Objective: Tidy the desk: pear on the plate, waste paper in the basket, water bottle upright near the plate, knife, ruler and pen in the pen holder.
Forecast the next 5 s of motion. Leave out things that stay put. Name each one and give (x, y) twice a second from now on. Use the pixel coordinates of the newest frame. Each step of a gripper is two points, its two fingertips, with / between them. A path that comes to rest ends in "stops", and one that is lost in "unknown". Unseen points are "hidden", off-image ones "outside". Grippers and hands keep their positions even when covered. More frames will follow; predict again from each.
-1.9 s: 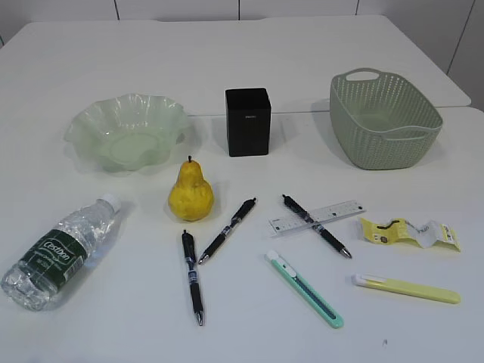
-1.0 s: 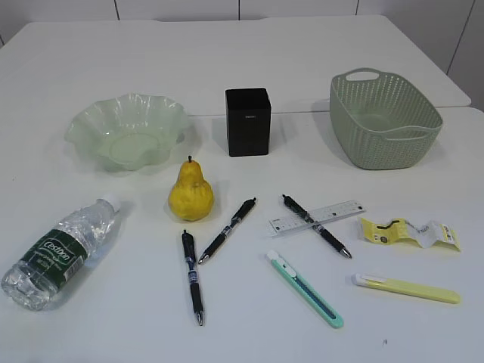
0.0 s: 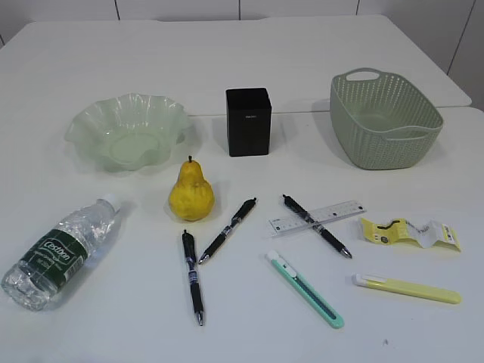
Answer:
robot's left gripper: outside outside outside outside outside outside outside (77, 90)/(119, 101) (131, 117)/(167, 128) (153, 138)/(186, 148) (172, 141)/(204, 150)

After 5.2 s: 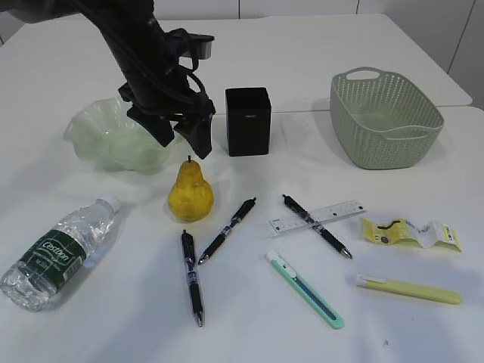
yellow pear: (191, 193) (191, 193) (191, 193) (191, 193) (191, 193) (192, 194) (195, 188) (199, 159) (191, 119) (164, 103) (140, 92)
robot's left gripper: (172, 142)/(204, 151) (174, 158)/(205, 167) (175, 166)/(206, 176) (177, 179)/(207, 188) (179, 180)/(206, 188) (184, 181)/(199, 185) (187, 172)/(202, 176) (190, 150)/(206, 154) (174, 97)/(190, 102) (141, 80)/(158, 88) (138, 79)/(155, 87)

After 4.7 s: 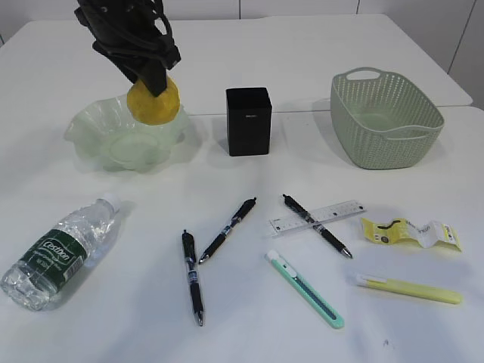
yellow pear: (153, 95) (130, 89) (102, 82) (88, 73) (101, 81) (115, 88) (123, 98) (124, 112) (124, 126) (125, 135) (125, 135)
robot's left gripper: (138, 79)/(155, 87) (131, 76)/(148, 85) (84, 67)/(103, 75) (71, 60)/(90, 66) (79, 63)/(98, 69) (96, 61)/(114, 66) (114, 92)/(131, 96) (113, 117)/(128, 120) (111, 118)/(127, 121) (113, 123)/(128, 127) (113, 123)/(128, 127)

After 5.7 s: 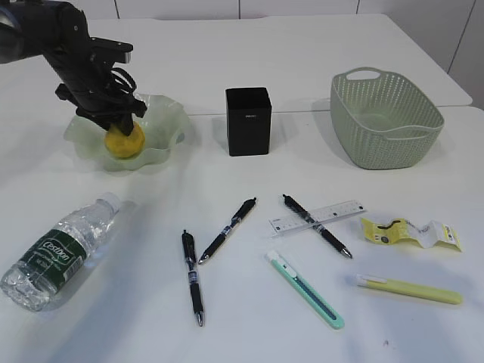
robot's left gripper: (112, 126)/(128, 129) (111, 126)/(128, 129) (107, 128)/(134, 134) (103, 112)/(131, 118) (87, 94)/(118, 100) (56, 74)/(91, 81) (37, 35)/(75, 38) (33, 25)/(72, 27) stops
robot's right gripper: outside outside outside outside outside outside outside (460, 198)/outside (435, 218)/(481, 218) (423, 215)/(466, 215) (424, 229)/(466, 228)

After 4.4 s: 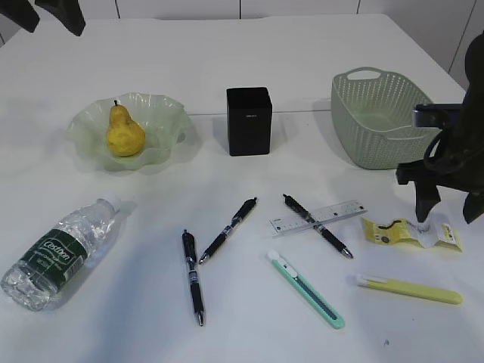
robot's right gripper: (424, 219)/(467, 219) (424, 227)/(466, 226) (424, 224)/(465, 222) (424, 236)/(465, 233) (423, 239)/(463, 236) (421, 236)/(461, 234) (422, 236)/(460, 233) (428, 235)/(461, 231) (427, 240)/(459, 237) (428, 240)/(454, 238) (430, 241)/(443, 240)

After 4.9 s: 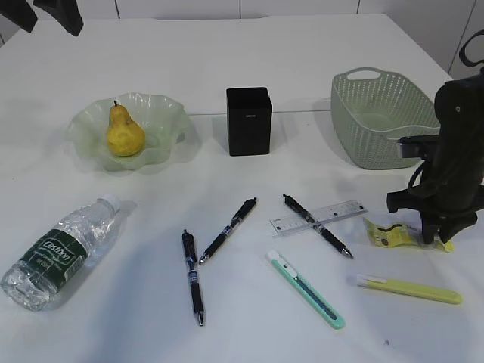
crumpled yellow and white paper: (408, 236) (410, 242) (406, 243) (402, 209) (398, 140) (395, 71) (386, 76) (376, 98) (372, 102) hidden hidden
robot's left gripper: (33, 25)/(71, 27) (33, 25)/(71, 27) (33, 25)/(71, 27) (33, 25)/(71, 27) (32, 25)/(71, 28) (32, 25)/(71, 28) (34, 25)/(72, 28) (38, 26)/(76, 27) (38, 25)/(76, 27) (34, 19)/(73, 20) (31, 13)/(70, 14)
robot's right gripper: (430, 240)/(445, 240) (439, 246)/(440, 246) (442, 244)/(443, 244) (433, 200)/(434, 200) (424, 124)/(425, 124) (420, 48)/(421, 48) (424, 45)/(425, 45) (403, 89)/(404, 89) (396, 92)/(399, 91) (387, 96)/(412, 92) (408, 81)/(435, 77)

